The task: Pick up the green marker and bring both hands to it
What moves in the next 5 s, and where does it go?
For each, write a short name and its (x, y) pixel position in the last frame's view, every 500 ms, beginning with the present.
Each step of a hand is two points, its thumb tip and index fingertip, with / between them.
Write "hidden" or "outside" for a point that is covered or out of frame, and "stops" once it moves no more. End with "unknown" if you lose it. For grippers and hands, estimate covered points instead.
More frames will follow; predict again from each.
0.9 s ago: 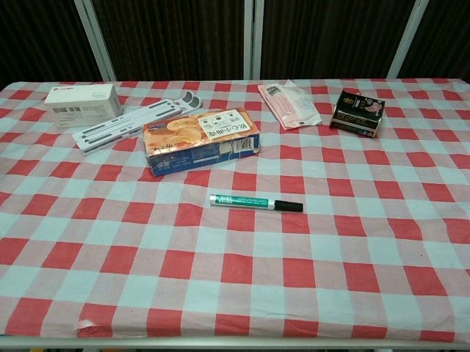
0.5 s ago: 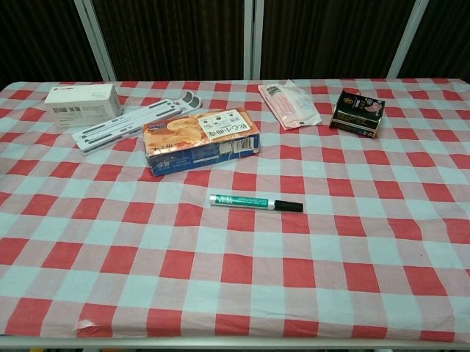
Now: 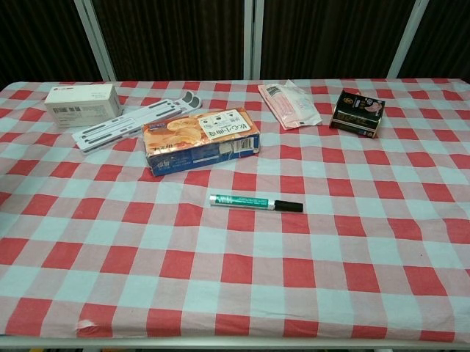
green marker: (248, 202) (248, 202) (248, 202) (248, 202) (248, 202) (248, 203) (248, 201) (250, 189) (271, 158) (290, 149) (290, 145)
black marker cap: (289, 207) (289, 207) (289, 207) (289, 207) (289, 207) (288, 207) (288, 204) (290, 187) (316, 154) (337, 145) (337, 142)
left robot hand: outside outside (197, 173)/(214, 137) (217, 197)/(230, 168) (224, 206)/(235, 181) (226, 208)/(234, 189) (226, 208)/(232, 193) (230, 198)/(233, 184) (250, 168)/(252, 154) (268, 160)/(270, 146) (268, 156)/(270, 142)
right robot hand: outside outside outside outside outside outside outside outside (469, 126)/(452, 85) (379, 134)/(356, 99) (344, 149)/(323, 119)

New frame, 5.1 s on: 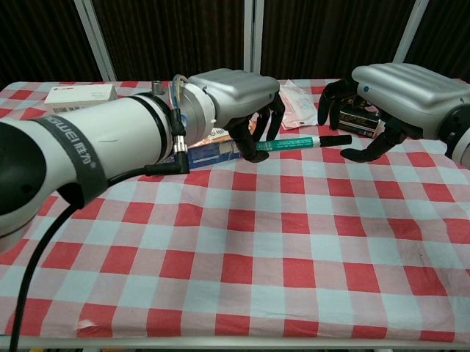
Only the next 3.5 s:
green marker: (289, 144) (291, 146) (292, 147) (289, 151) (280, 151) (244, 167) (225, 191) (222, 196)
black marker cap: (336, 141) (339, 142) (340, 142) (336, 147) (344, 145) (372, 163) (377, 188) (379, 194)
left robot hand: (267, 155)/(269, 141) (269, 156)/(271, 142) (271, 159)/(272, 144) (267, 162)/(269, 148) (259, 162)/(261, 148) (225, 177)/(228, 163) (201, 194)/(214, 167) (146, 143)/(156, 87)
right robot hand: (342, 153)/(321, 123) (339, 155)/(324, 133) (336, 151)/(325, 135) (334, 155)/(336, 143) (344, 154)/(354, 144) (371, 170)/(383, 163) (380, 189)/(368, 160) (436, 188)/(412, 134)

